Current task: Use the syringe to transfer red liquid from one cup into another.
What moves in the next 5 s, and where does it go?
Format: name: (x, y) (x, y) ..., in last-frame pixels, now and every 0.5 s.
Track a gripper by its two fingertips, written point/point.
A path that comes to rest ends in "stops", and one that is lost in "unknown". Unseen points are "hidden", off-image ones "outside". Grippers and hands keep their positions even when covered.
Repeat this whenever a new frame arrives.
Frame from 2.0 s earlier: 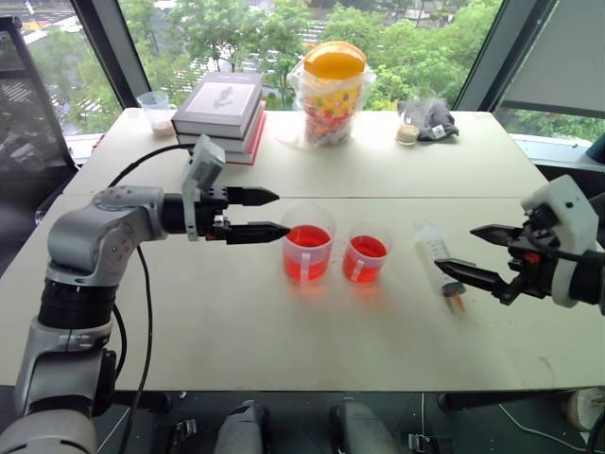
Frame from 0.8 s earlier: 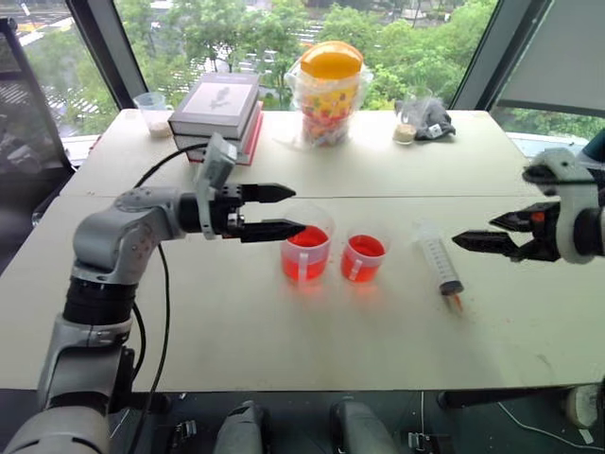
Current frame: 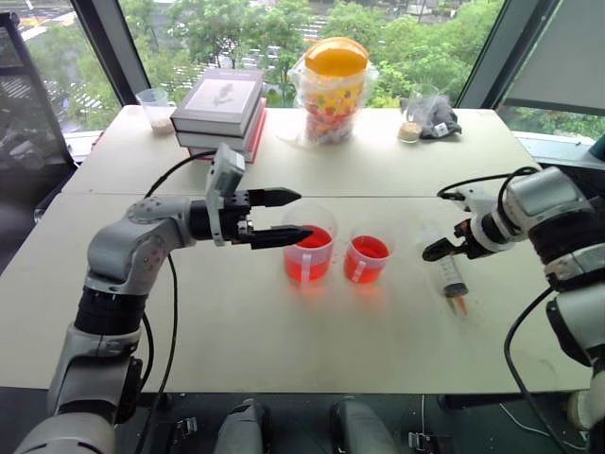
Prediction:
clear plastic syringe with orange tip: (439, 261) (447, 261) (407, 113) (320, 169) (305, 201) (306, 205) (310, 200) (311, 198) (311, 195) (309, 192) (306, 189)
left gripper: (302, 196)/(314, 232) (299, 196)/(312, 231) (295, 165)/(307, 197) (287, 144)/(298, 177) (307, 143)/(318, 177) (325, 161)/(331, 178) (328, 156)/(333, 172) (329, 149)/(334, 165) (328, 143)/(334, 161) (322, 137)/(331, 162) (317, 130)/(327, 162)
right gripper: (430, 248)/(423, 257) (434, 247)/(426, 256) (400, 104)/(389, 110) (329, 159)/(300, 169) (313, 190)/(286, 202) (315, 195)/(288, 208) (319, 192)/(292, 205) (320, 192)/(295, 205) (321, 191)/(294, 205) (317, 188)/(291, 203) (314, 186)/(289, 200)

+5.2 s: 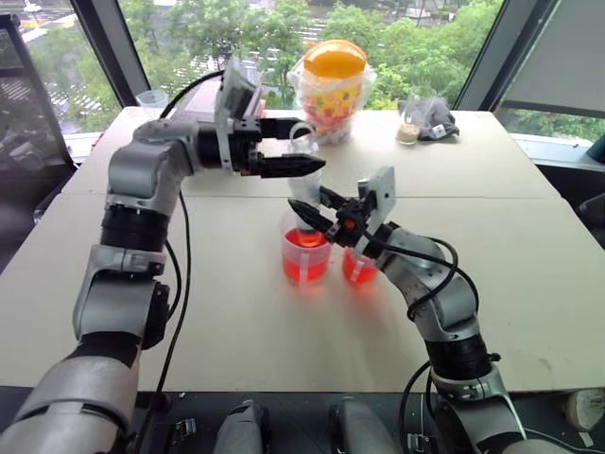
clear plastic syringe with orange tip: (305, 187) (336, 148) (377, 152) (396, 173) (395, 177) (393, 178) (389, 180) (390, 179) (391, 178) (395, 182) (417, 218)
left gripper: (315, 128)/(326, 163) (292, 104)/(303, 134) (309, 101)/(320, 131) (369, 93)/(382, 126) (408, 96)/(418, 118) (421, 112)/(425, 120) (417, 119)/(421, 125) (387, 112)/(394, 125) (357, 105)/(368, 125) (311, 115)/(324, 139) (300, 149)/(314, 176)
right gripper: (313, 184)/(287, 200) (344, 151)/(316, 162) (384, 155)/(353, 165) (402, 173)/(370, 183) (402, 178)/(370, 187) (400, 179)/(368, 188) (398, 177)/(366, 185) (399, 173)/(367, 182) (401, 170)/(367, 178) (403, 171)/(371, 180) (412, 204)/(389, 212)

